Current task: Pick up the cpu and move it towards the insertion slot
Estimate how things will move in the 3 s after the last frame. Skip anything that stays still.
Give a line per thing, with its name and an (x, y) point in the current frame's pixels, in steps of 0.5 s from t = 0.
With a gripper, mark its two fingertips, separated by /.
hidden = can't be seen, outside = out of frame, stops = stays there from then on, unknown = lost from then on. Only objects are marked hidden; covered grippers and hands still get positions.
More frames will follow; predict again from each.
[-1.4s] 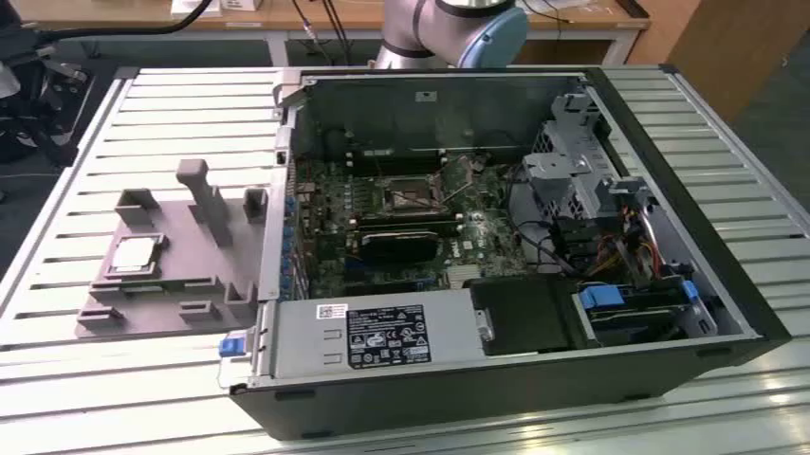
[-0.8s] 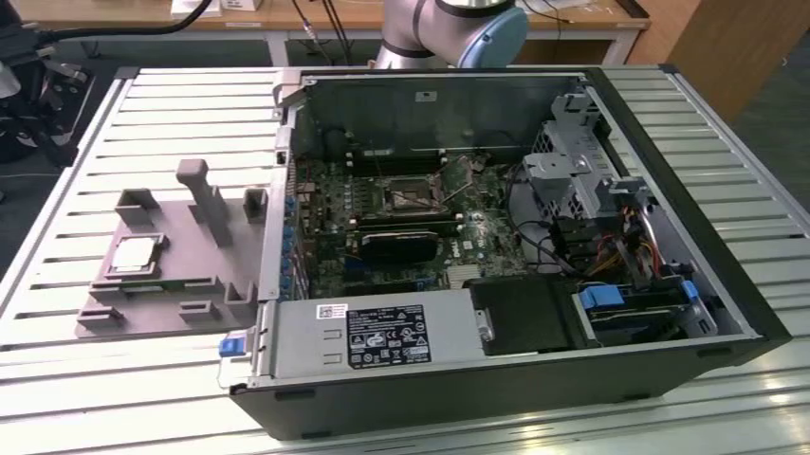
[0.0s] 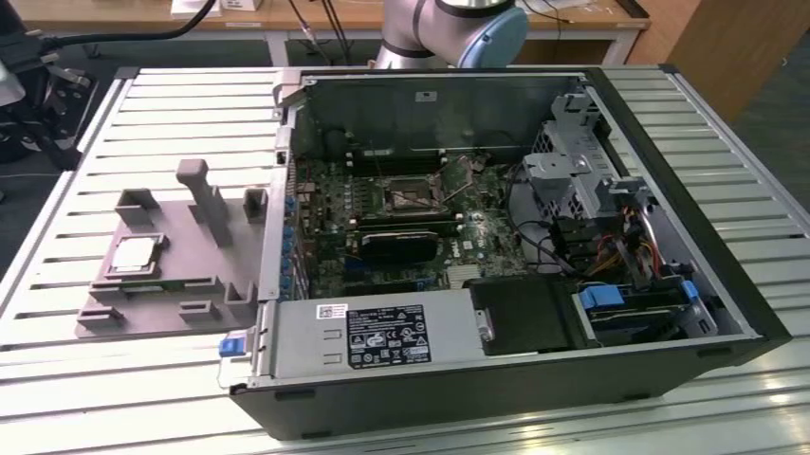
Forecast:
gripper: (76, 163)/(76, 163) (79, 167)/(79, 167) (84, 174)/(84, 174) (87, 180)/(87, 180) (91, 186)/(91, 186) (94, 191)/(94, 191) (96, 195)/(96, 195)

